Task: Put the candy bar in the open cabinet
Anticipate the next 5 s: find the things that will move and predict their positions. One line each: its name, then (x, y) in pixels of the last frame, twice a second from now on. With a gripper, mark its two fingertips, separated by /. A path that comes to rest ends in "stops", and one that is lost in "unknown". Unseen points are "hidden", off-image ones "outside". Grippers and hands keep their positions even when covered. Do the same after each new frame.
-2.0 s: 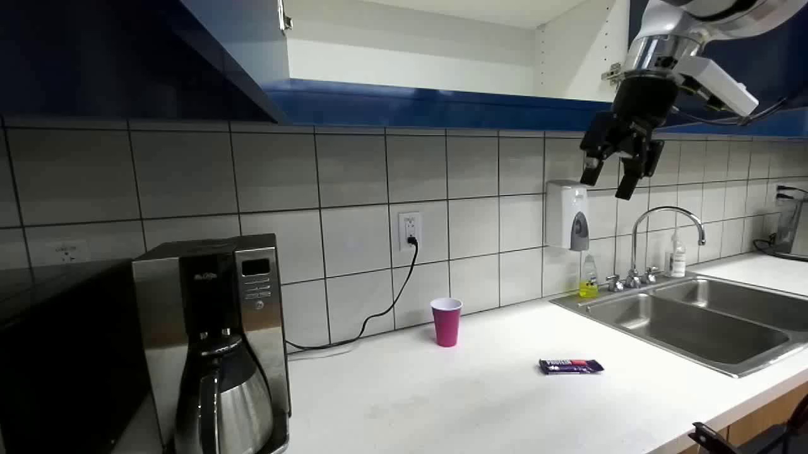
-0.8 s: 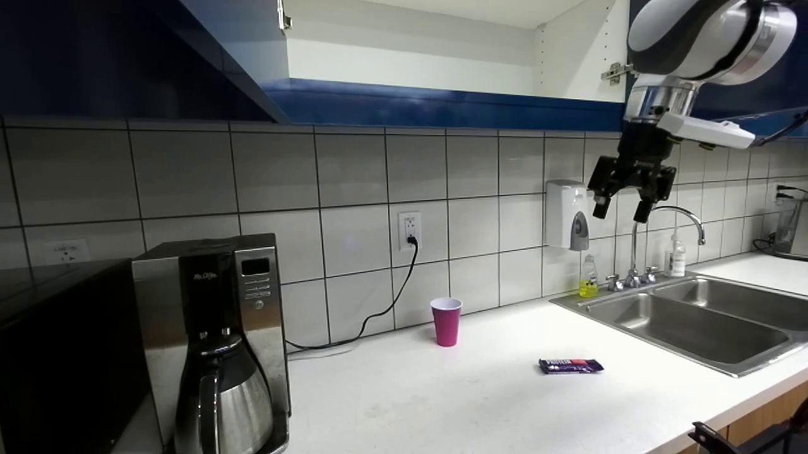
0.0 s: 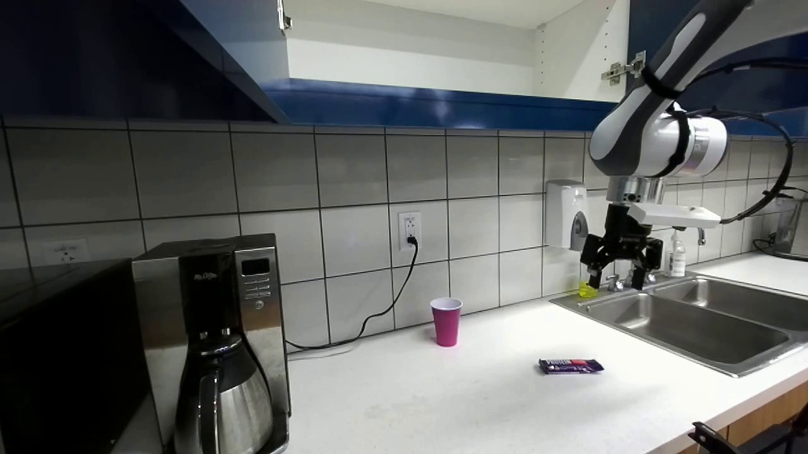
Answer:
gripper: (634, 288)/(597, 288) (623, 309)/(585, 308) (606, 323)/(571, 323) (597, 334)/(564, 336) (595, 342)/(563, 345) (595, 343)/(563, 346) (595, 340)/(567, 348) (591, 341)/(576, 353) (588, 340)/(587, 357) (579, 339)/(585, 356) (575, 343)/(585, 360)

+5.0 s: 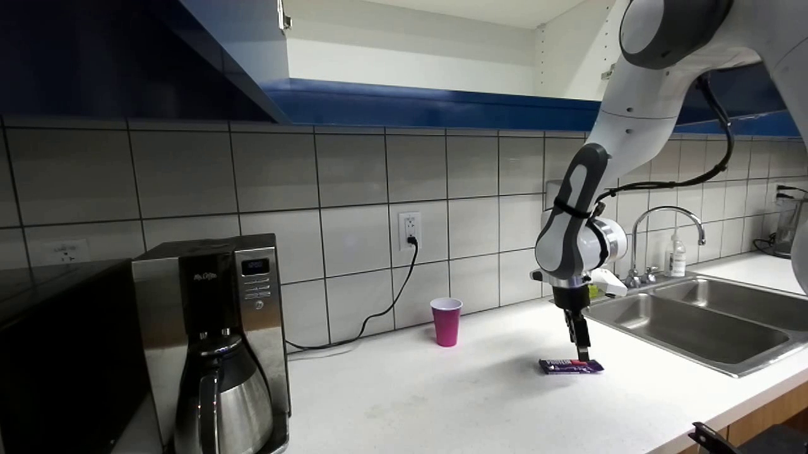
purple candy bar: (571, 367) (571, 367) (571, 367) (571, 367) (571, 366) (570, 365) (564, 358) (561, 347) (559, 344) (559, 342) (553, 322)
gripper: (575, 343)/(585, 360) (575, 351)/(588, 368) (571, 355)/(584, 373) (566, 357)/(578, 374) (568, 364)/(573, 372) (568, 364)/(572, 372) (562, 357)/(565, 364) (559, 341)/(558, 349) (561, 344)/(555, 350) (561, 339)/(553, 346) (556, 319)/(546, 326)

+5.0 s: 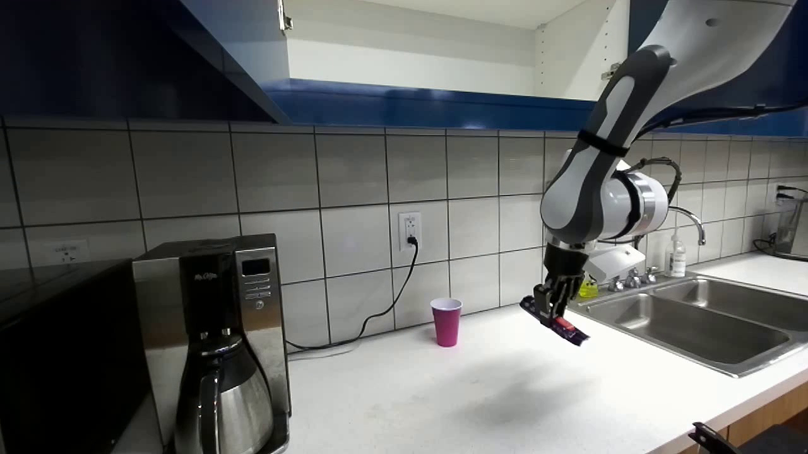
purple candy bar: (553, 322) (538, 264) (540, 234) (543, 207) (545, 178) (542, 143) (532, 103) (515, 75) (495, 63) (480, 66) (470, 77)
gripper: (556, 319)/(546, 326) (541, 262)/(531, 267) (543, 228)/(532, 232) (547, 203)/(536, 206) (549, 179)/(537, 182) (547, 145)/(534, 146) (538, 105)/(524, 105) (520, 78)/(506, 77) (502, 68)/(488, 66) (487, 70)/(473, 67) (476, 80)/(462, 77)

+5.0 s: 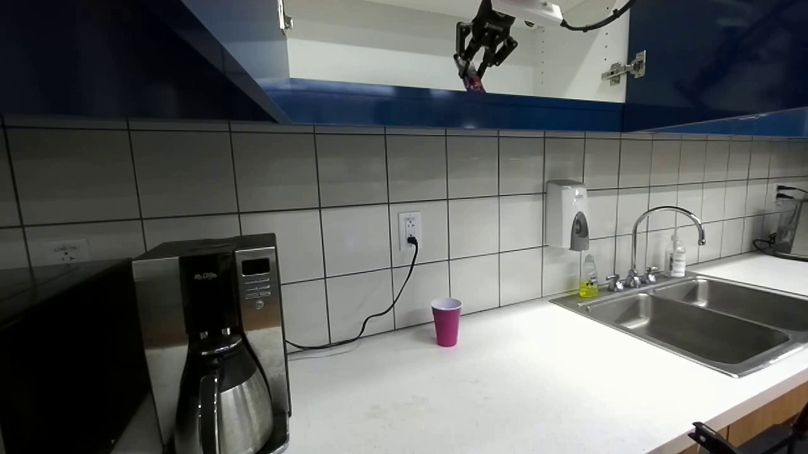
gripper: (476, 80)/(462, 77) (473, 87)/(458, 84) (486, 84)/(454, 78) (500, 78)/(466, 71) (512, 70)/(478, 64) (519, 71)/(487, 65) (536, 97)/(505, 90) (550, 148)/(519, 143) (552, 200)/(520, 199) (554, 233)/(524, 237) (562, 261)/(533, 269)

